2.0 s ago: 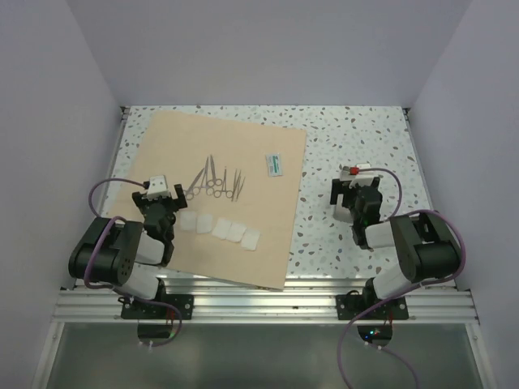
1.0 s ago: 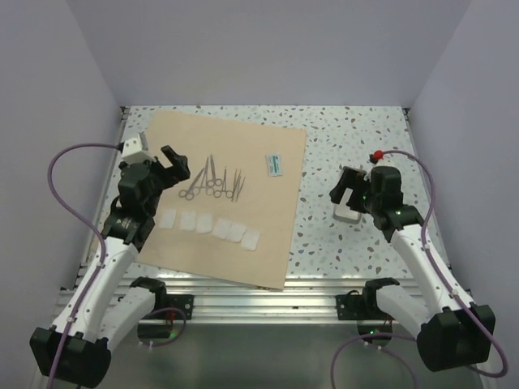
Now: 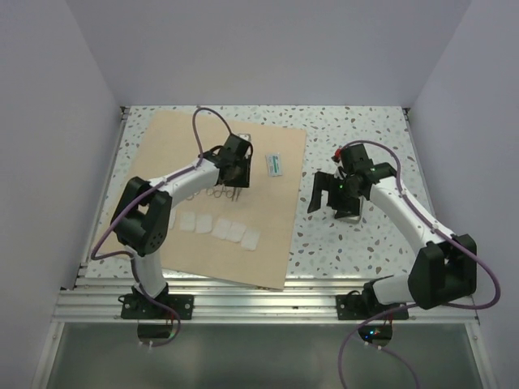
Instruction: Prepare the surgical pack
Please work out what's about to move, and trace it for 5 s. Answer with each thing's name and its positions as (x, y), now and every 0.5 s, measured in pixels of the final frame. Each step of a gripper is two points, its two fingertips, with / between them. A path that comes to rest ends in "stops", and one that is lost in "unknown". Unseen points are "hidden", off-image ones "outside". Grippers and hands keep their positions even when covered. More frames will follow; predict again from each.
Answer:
long steel tweezers: (236, 185) (236, 185) (236, 185) (236, 185) (235, 183) (250, 176) (262, 191) (275, 192) (315, 193) (348, 198) (351, 202)
robot's left gripper: (239, 184)/(247, 185) (234, 184)/(237, 184) (234, 187)/(238, 187) (234, 188)/(237, 188) (235, 188)/(235, 188) (248, 178)/(248, 178) (262, 196)/(262, 196) (263, 195)/(269, 194) (236, 178)/(251, 176) (229, 179)/(246, 178) (233, 184)/(249, 185)
robot's right gripper: (309, 211)/(335, 216) (306, 211)/(332, 216) (305, 210)/(330, 216) (305, 211)/(330, 216) (303, 209)/(328, 215) (278, 177)/(295, 185) (262, 182)/(275, 189) (265, 186)/(265, 187) (335, 183)/(336, 183) (350, 199)/(351, 199) (344, 198)/(355, 199)

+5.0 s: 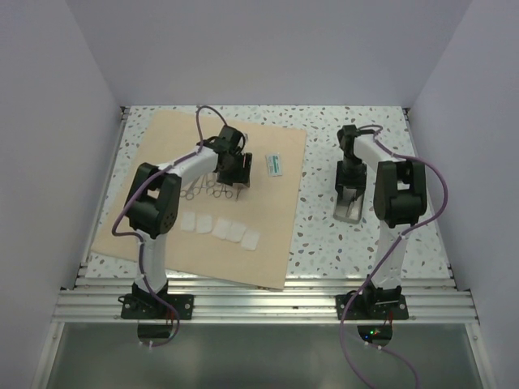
short steel tweezers: (240, 190) (240, 190) (238, 189) (254, 186) (267, 190) (270, 187) (291, 193) (341, 203) stops
robot's left gripper: (233, 184)/(249, 185) (234, 186)/(242, 187) (240, 188)/(240, 188) (254, 185)/(254, 185) (269, 187)/(269, 187) (271, 183)/(271, 183) (244, 164)/(255, 160) (224, 184)/(233, 183) (218, 177)/(229, 176) (222, 178)/(229, 178) (223, 178)/(226, 178)
robot's right gripper: (343, 198)/(356, 199) (340, 184)/(357, 186) (315, 186)/(332, 187) (287, 192)/(301, 196) (266, 190)/(275, 194) (266, 191)/(269, 193) (303, 197)/(303, 197) (343, 208)/(344, 208) (339, 207)/(348, 208) (340, 201)/(349, 202) (339, 201)/(348, 202)

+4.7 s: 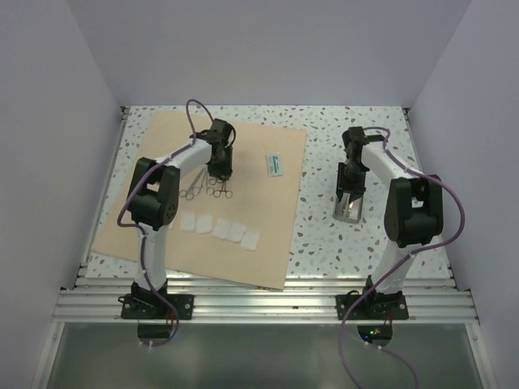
robot's left gripper: (222, 178)/(228, 178) (224, 178)/(224, 178) (223, 176)/(223, 176) (190, 169)/(197, 169) (186, 180)/(197, 181) (188, 184)/(196, 184) (191, 184)/(196, 184) (193, 183)/(193, 183) (191, 175)/(195, 175) (197, 170)/(204, 170) (202, 168)/(208, 167)
robot's right gripper: (340, 201)/(349, 202) (339, 201)/(348, 202) (338, 199)/(347, 200) (333, 199)/(341, 200) (329, 198)/(337, 199) (328, 198)/(336, 200) (326, 199)/(334, 200) (323, 197)/(331, 198) (311, 193)/(319, 193) stops

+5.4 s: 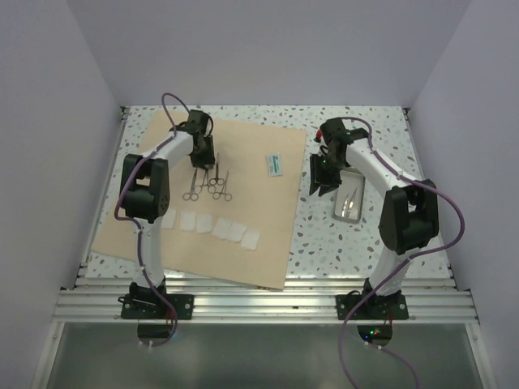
long ring-handled forceps: (205, 177) (206, 177) (207, 179) (208, 181) (208, 181) (208, 181) (206, 181) (208, 181) (227, 184) stops
robot's left gripper: (206, 168)/(212, 167) (208, 167)/(208, 167) (207, 162)/(207, 162) (208, 167)/(211, 166) (207, 177)/(215, 177) (204, 184)/(213, 184) (206, 185)/(211, 185) (208, 185)/(212, 185) (215, 179)/(215, 179) (214, 177)/(223, 175) (221, 169)/(230, 166)
robot's right gripper: (311, 194)/(319, 194) (311, 194)/(319, 194) (294, 188)/(302, 189) (261, 181)/(270, 183) (265, 185)/(275, 187) (266, 186)/(276, 188) (266, 186)/(276, 188) (266, 186)/(275, 188) (259, 181)/(267, 185) (253, 176)/(261, 181) (257, 181)/(266, 185)

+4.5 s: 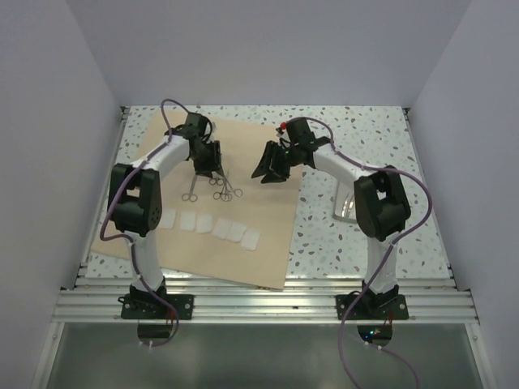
long ring-handled forceps: (227, 184) (227, 184) (227, 184) (227, 184) (226, 185) (224, 186) (227, 192) (241, 200) (277, 196) (316, 193) (346, 201)
robot's left gripper: (214, 176)/(223, 175) (221, 169)/(229, 166) (217, 172)/(224, 169) (218, 172)/(224, 169) (221, 172)/(221, 172) (221, 168)/(221, 168) (230, 178)/(230, 178) (235, 178)/(235, 178) (234, 173)/(242, 170) (213, 170)/(229, 166) (212, 173)/(227, 170)
robot's right gripper: (253, 177)/(261, 181) (258, 181)/(266, 185) (264, 182)/(272, 186) (267, 183)/(275, 187) (267, 183)/(276, 187) (262, 183)/(271, 187) (229, 186)/(238, 188) (231, 189)/(237, 191) (240, 189)/(240, 189) (331, 177)/(331, 177) (350, 190)/(350, 190)

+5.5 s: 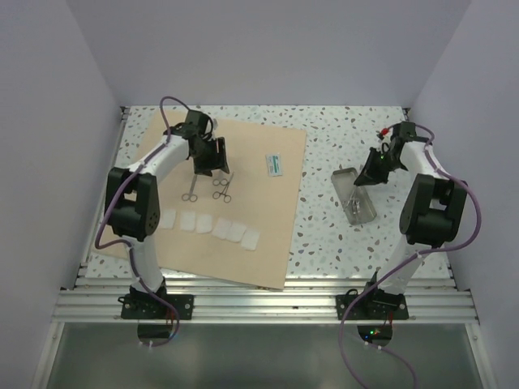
long ring-handled forceps: (353, 197) (363, 193) (348, 205) (341, 206) stops
robot's left gripper: (213, 175)/(228, 172) (211, 171)/(227, 168) (210, 171)/(226, 167) (204, 174)/(223, 170) (204, 172)/(223, 169) (214, 172)/(227, 171) (227, 170)/(234, 170) (230, 170)/(236, 170) (230, 171)/(235, 172) (231, 171)/(231, 171) (231, 176)/(231, 176)
robot's right gripper: (356, 184)/(357, 184) (370, 181)/(370, 182) (346, 193)/(346, 193) (338, 195)/(340, 196) (343, 188)/(352, 192) (344, 192)/(354, 195) (340, 195)/(350, 199) (340, 195)/(349, 199) (338, 195)/(347, 199) (331, 195)/(341, 198) (271, 186)/(278, 187)

